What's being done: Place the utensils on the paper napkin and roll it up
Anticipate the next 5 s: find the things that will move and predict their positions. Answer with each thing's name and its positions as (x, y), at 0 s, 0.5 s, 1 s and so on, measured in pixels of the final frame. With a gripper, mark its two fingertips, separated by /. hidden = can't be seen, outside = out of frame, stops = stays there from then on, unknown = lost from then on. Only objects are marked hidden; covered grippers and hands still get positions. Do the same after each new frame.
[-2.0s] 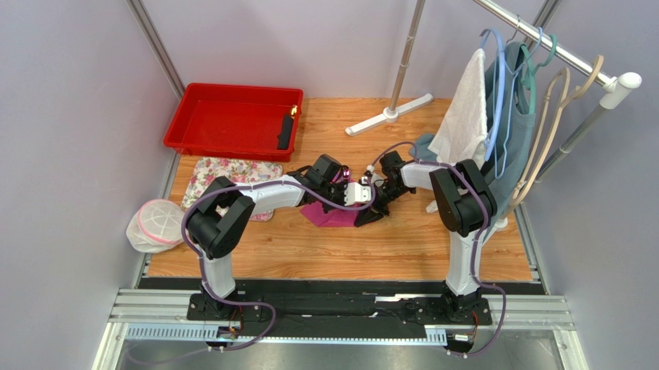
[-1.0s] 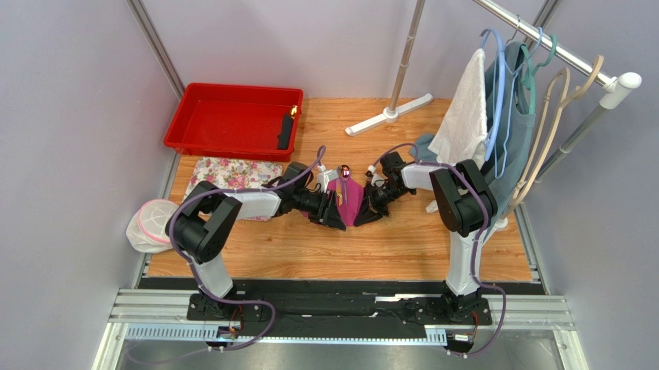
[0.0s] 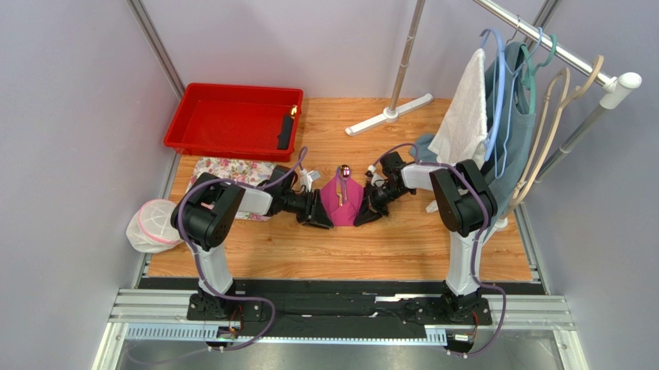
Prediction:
robot's left gripper: (330, 227)/(334, 226) (338, 221)/(341, 220) (333, 223)/(333, 223) (331, 224)/(331, 224) (349, 215)/(350, 215) (351, 211)/(351, 211) (349, 207)/(349, 207) stops
robot's right gripper: (354, 224)/(354, 224) (354, 224)/(354, 224) (356, 224)/(356, 224) (363, 223)/(363, 223) (362, 223)/(363, 223) (362, 223)/(363, 223) (361, 220)/(362, 220) (350, 214)/(351, 215) (352, 215)/(353, 216) (360, 202)/(375, 208) (368, 203)/(389, 208)

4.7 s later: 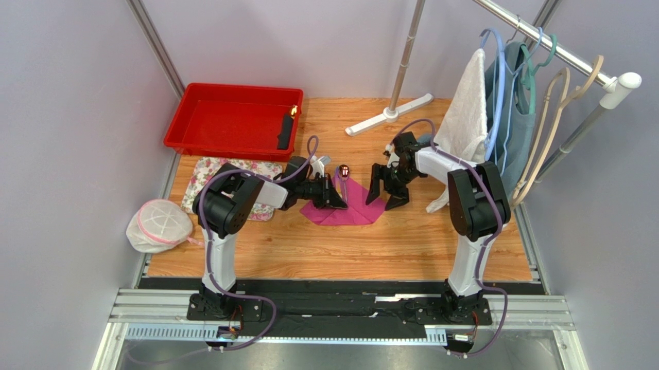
robot's left gripper: (347, 206)/(347, 206) (347, 206)/(347, 206) (347, 206)/(347, 206) (347, 206)/(347, 206) (347, 205)/(347, 205) (347, 205)/(347, 205) (347, 205)/(347, 205) (347, 205)/(347, 205) (346, 204)/(346, 204) (344, 202)/(344, 202) (335, 214)/(335, 214)
robot's right gripper: (367, 204)/(386, 209) (370, 202)/(393, 207) (367, 202)/(385, 207) (357, 199)/(368, 205) (358, 201)/(375, 209) (360, 203)/(366, 207) (362, 205)/(368, 208) (359, 205)/(359, 205) (349, 208)/(349, 208) stops

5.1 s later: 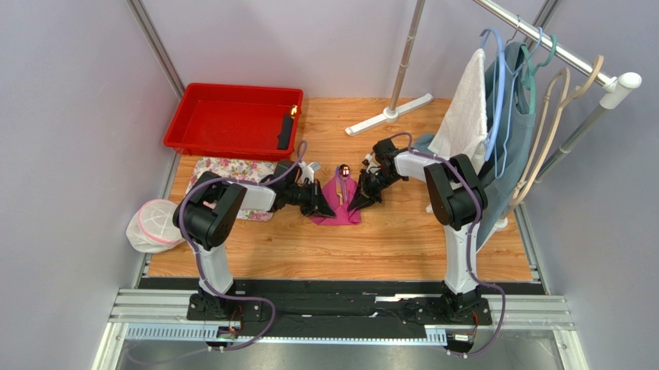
robot's left gripper: (335, 215)/(335, 215) (335, 214)/(335, 214) (335, 215)/(335, 215) (333, 214)/(333, 214) (325, 211)/(325, 211) (322, 204)/(326, 202) (327, 202)/(327, 202) (331, 209)/(331, 209) stops
robot's right gripper: (348, 210)/(348, 210) (342, 207)/(342, 207) (334, 207)/(334, 207) (333, 208)/(333, 208) (332, 206)/(333, 207) (324, 199)/(335, 210) (322, 197)/(335, 210) (323, 196)/(335, 209) (325, 198)/(335, 207) (338, 197)/(338, 197) (335, 197)/(335, 197)

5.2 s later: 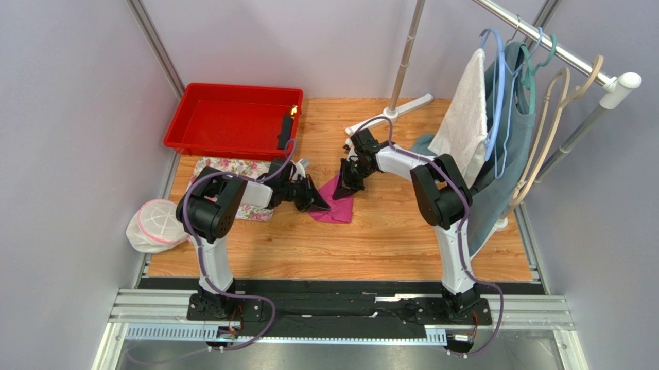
robot's left gripper: (329, 207)/(329, 207) (327, 197)/(331, 195) (336, 209)/(336, 209) (336, 209)/(336, 209) (336, 209)/(336, 209) (333, 205)/(338, 202) (307, 181)/(324, 186) (303, 184)/(315, 184) (328, 208)/(328, 208) (337, 207)/(337, 207) (340, 212)/(340, 212)

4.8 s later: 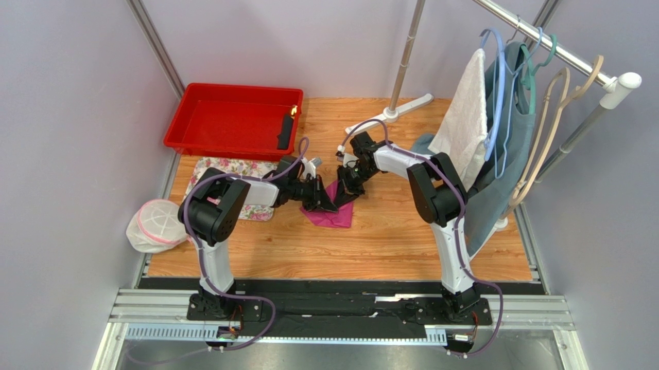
robot's right gripper: (335, 207)/(335, 207) (335, 205)/(335, 205) (333, 193)/(337, 194) (336, 191)/(337, 192) (336, 198)/(336, 198) (336, 197)/(336, 197) (333, 190)/(334, 190) (335, 204)/(335, 204) (335, 204)/(335, 204) (334, 203)/(334, 203) (333, 191)/(335, 191)

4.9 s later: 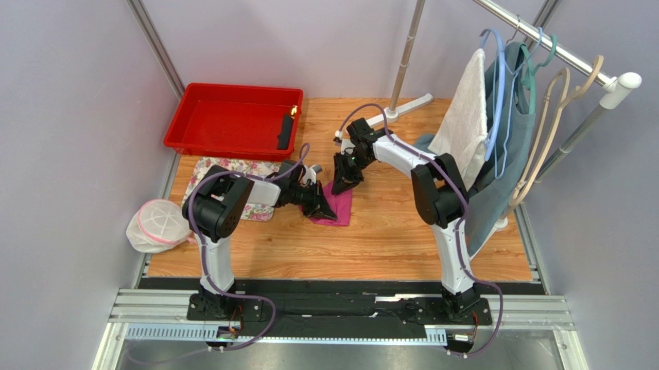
robot's left gripper: (336, 218)/(336, 218) (336, 218)/(336, 218) (329, 211)/(337, 207) (295, 208)/(311, 203) (314, 204)/(325, 199) (329, 200)/(339, 195) (321, 212)/(327, 208) (319, 217)/(327, 208) (323, 202)/(330, 192) (328, 206)/(336, 196) (315, 205)/(323, 198)

